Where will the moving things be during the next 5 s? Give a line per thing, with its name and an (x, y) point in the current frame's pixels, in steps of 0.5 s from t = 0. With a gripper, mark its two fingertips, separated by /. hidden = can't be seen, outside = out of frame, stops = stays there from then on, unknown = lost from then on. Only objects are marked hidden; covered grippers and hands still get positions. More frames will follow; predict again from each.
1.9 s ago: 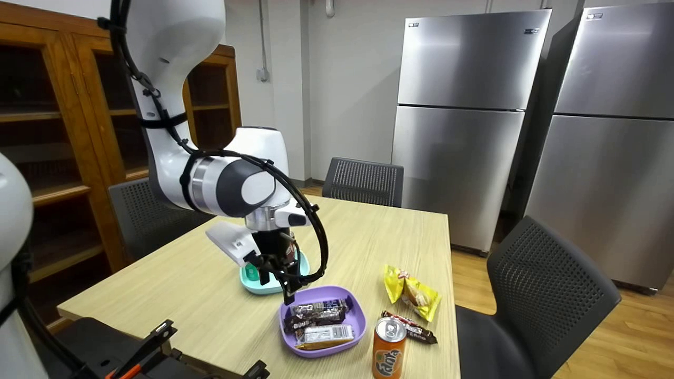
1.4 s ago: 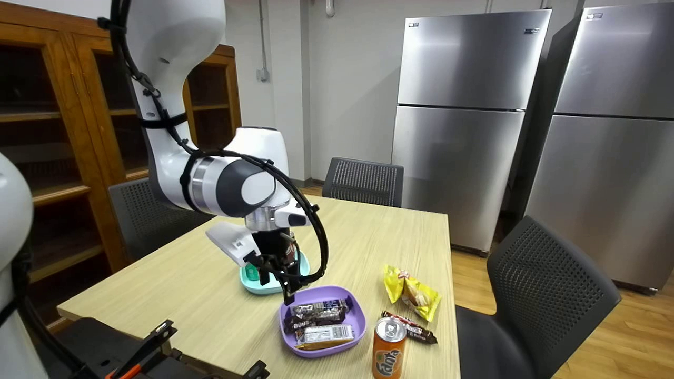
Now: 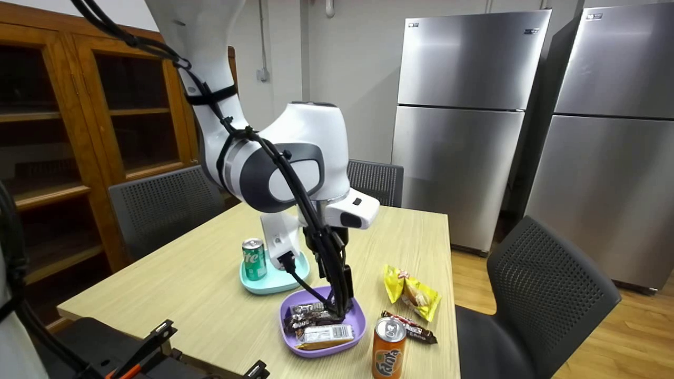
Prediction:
orange Fanta can: (389, 348) (389, 348) (389, 348) (389, 348) (389, 348) (389, 348) (389, 348) (387, 344) (385, 336) (383, 328) (365, 303)
gripper: (342, 307)/(323, 278) (360, 327)/(345, 292) (367, 346)/(352, 307) (367, 351)/(354, 311) (379, 347)/(366, 309) (389, 351)/(374, 314) (394, 357)/(379, 320) (389, 359)/(379, 334) (391, 359)/(379, 335) (392, 339)/(373, 319) (381, 308)/(359, 293)

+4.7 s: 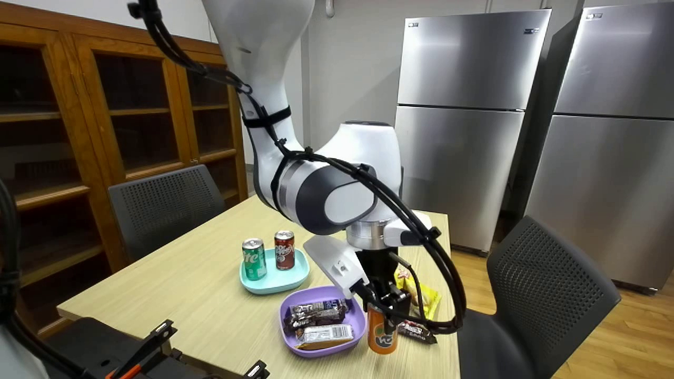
orange Fanta can: (382, 325) (356, 292) (332, 270) (313, 263) (293, 257) (291, 257) (288, 258) (286, 259) stops
gripper: (390, 331)/(369, 312) (372, 294)/(349, 282) (335, 265)/(311, 260) (312, 257)/(287, 257) (305, 255)/(282, 257) (304, 252)/(281, 255) (301, 252)/(279, 256) (297, 255)/(275, 259) (298, 259)/(276, 263) (303, 253)/(271, 260) (309, 245)/(275, 251)

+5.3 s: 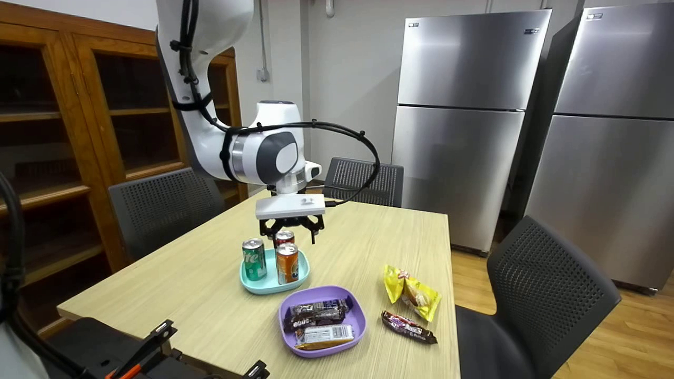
gripper: (311, 241)/(277, 247) (324, 246)/(290, 241) (350, 259)/(319, 244) (362, 269)/(334, 250) (362, 269)/(334, 250) (369, 281)/(347, 257) (385, 301)/(373, 273) (401, 303)/(394, 277) (408, 311)/(404, 286) (408, 327)/(406, 301) (407, 337)/(406, 311)

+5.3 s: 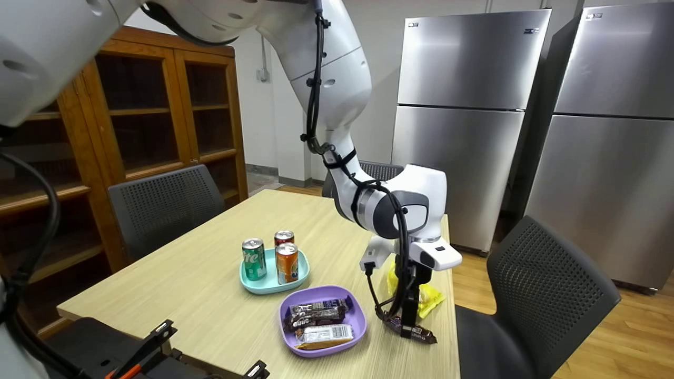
brown wrapped candy bar: (409, 327) (409, 329) (410, 327) (405, 314) (388, 296) (358, 285) (339, 283) (328, 286) (319, 289) (316, 294) (317, 300)
gripper: (408, 338)/(407, 313) (409, 336)/(408, 323) (410, 331)/(410, 327) (413, 318)/(412, 314) (390, 298)/(389, 295) (358, 286)/(357, 283) (337, 281)/(336, 279) (326, 286)/(324, 283) (320, 291)/(319, 288) (318, 293)/(316, 290) (322, 297)/(316, 282)

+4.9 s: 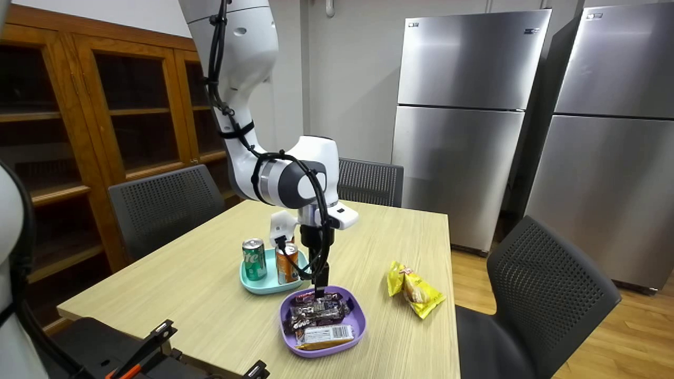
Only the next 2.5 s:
gripper: (320, 297)/(316, 285) (336, 296)/(326, 275) (346, 294)/(329, 272) (337, 296)/(308, 277) (311, 294)/(274, 278) (305, 291)/(267, 275)

